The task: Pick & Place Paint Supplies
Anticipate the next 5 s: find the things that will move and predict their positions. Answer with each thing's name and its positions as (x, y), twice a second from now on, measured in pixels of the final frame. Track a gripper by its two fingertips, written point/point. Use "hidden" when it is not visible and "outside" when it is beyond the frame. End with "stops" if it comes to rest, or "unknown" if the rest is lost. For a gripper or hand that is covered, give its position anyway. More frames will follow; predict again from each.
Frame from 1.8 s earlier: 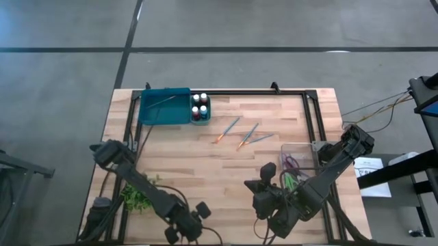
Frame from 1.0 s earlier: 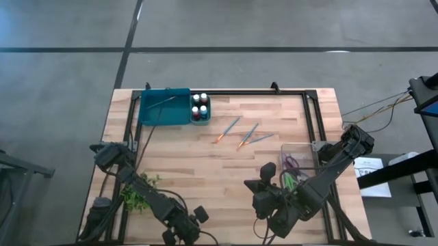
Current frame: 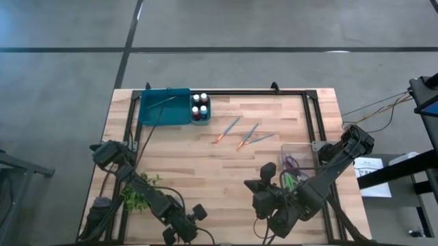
thin blue paintbrush: hidden (190, 178) (175, 139) hidden hidden hidden hidden (163, 103) stops
robot's left gripper: (195, 227)/(195, 227) (207, 197)/(207, 197) (202, 146)/(202, 146) (188, 109)/(188, 109) (184, 106)/(184, 106) (182, 105)/(182, 106) (184, 105)/(185, 110) (199, 142)/(198, 146) (211, 152)/(211, 157) (218, 143)/(220, 146) (215, 139)/(217, 143)

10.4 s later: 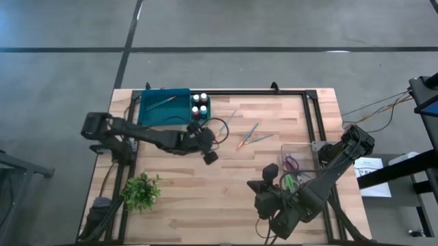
blue paintbrush with orange bristles: (225, 125) (197, 116) (178, 109) (174, 108) (172, 110) (176, 112) stops
robot's left gripper: (213, 139)/(213, 139) (188, 128)/(188, 128) (174, 121)/(174, 121) (167, 121)/(167, 121) (164, 120)/(164, 120) (161, 116)/(164, 119) (174, 128)/(176, 131) (193, 158)/(192, 162) (212, 159)/(212, 164) (230, 151)/(231, 155) (235, 148)/(236, 152)

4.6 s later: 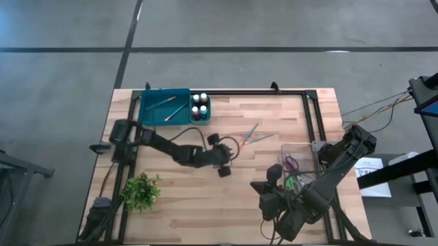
blue paintbrush with orange bristles: (248, 136) (248, 136) (248, 136) (248, 135) (243, 133) (227, 126) (188, 115) (172, 110) (167, 108) (165, 105) (164, 103)
robot's left gripper: (232, 149)/(233, 153) (236, 148)/(237, 152) (236, 145)/(238, 148) (236, 146)/(236, 146) (233, 143)/(233, 143) (214, 138)/(214, 138) (175, 122)/(175, 122) (162, 120)/(162, 120) (157, 115)/(157, 116) (155, 107)/(158, 114) (184, 122)/(187, 130)
robot's right gripper: (251, 183)/(251, 183) (251, 183)/(251, 183) (251, 183)/(251, 183) (251, 183)/(251, 183) (252, 183)/(252, 183) (253, 184)/(253, 184) (253, 184)/(253, 184) (253, 184)/(253, 184) (253, 184)/(253, 184) (253, 183)/(253, 183) (252, 157)/(252, 157)

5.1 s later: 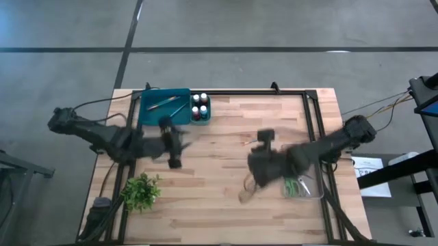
robot's left gripper: (190, 132)/(192, 141) (191, 155)/(192, 165) (181, 150)/(181, 160) stops
robot's right gripper: (252, 150)/(252, 150) (248, 128)/(248, 128) (246, 141)/(246, 141) (245, 146)/(244, 141) (247, 149)/(245, 144) (243, 147)/(241, 142) (244, 147)/(242, 142) (244, 147)/(242, 142) (245, 148)/(244, 146) (242, 146)/(242, 146) (230, 147)/(230, 147)

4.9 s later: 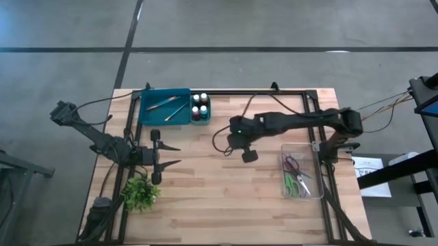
fine-tipped blue paintbrush: hidden hidden hidden hidden hidden (211, 162) (204, 154) (197, 146) (184, 126) hidden hidden
robot's left gripper: (181, 151)/(181, 161) (195, 156)/(195, 166) (213, 152)/(213, 161) (215, 155)/(214, 165) (215, 158)/(214, 168) (215, 161)/(215, 166) (215, 163)/(215, 164) (211, 150)/(211, 150) (190, 120)/(190, 121) (176, 107)/(176, 107) (170, 107)/(170, 108)
robot's right gripper: (233, 145)/(233, 145) (225, 150)/(225, 150) (221, 157)/(221, 157) (217, 163)/(217, 163) (214, 165)/(214, 165) (210, 166)/(210, 166) (209, 163)/(209, 163) (213, 165)/(210, 158) (231, 178)/(227, 169) (234, 185)/(231, 175) (229, 186)/(227, 176)

